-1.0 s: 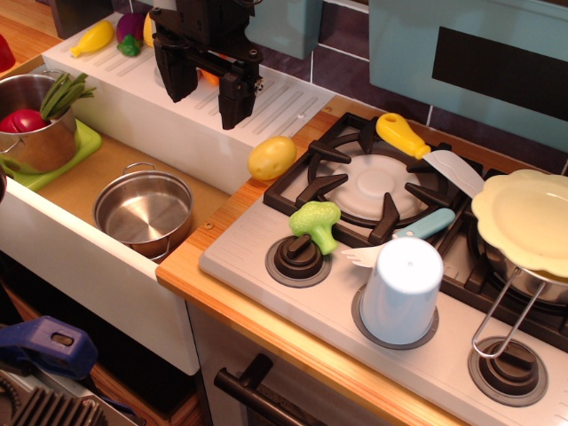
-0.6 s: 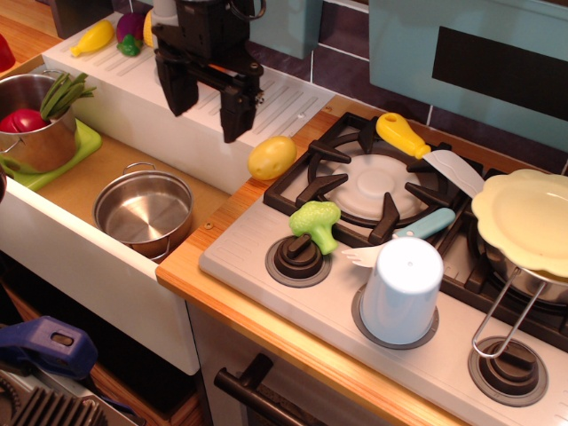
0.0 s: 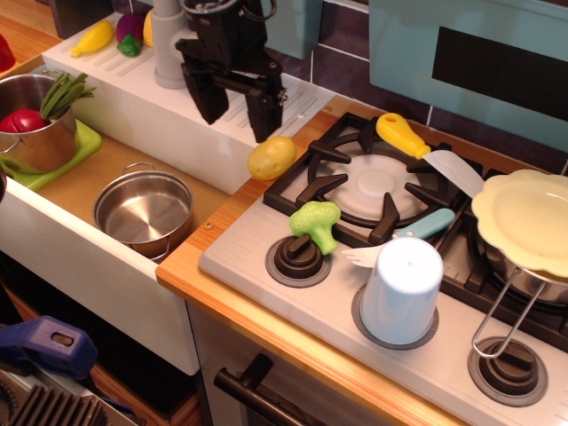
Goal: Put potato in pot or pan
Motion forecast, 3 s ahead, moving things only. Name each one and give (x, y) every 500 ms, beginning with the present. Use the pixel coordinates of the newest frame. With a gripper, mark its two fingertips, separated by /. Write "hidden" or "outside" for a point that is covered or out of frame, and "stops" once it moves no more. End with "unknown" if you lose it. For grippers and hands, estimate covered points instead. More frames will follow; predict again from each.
yellow potato: (272, 158) (272, 158) (272, 158) (262, 157) (245, 162) (174, 124) (124, 126)
black robot gripper: (212, 122)/(261, 141) (230, 134)/(278, 150) (244, 151)/(290, 164) (240, 169)/(277, 177) (223, 175)/(259, 187) (152, 133)/(187, 153) (102, 133)/(136, 155)

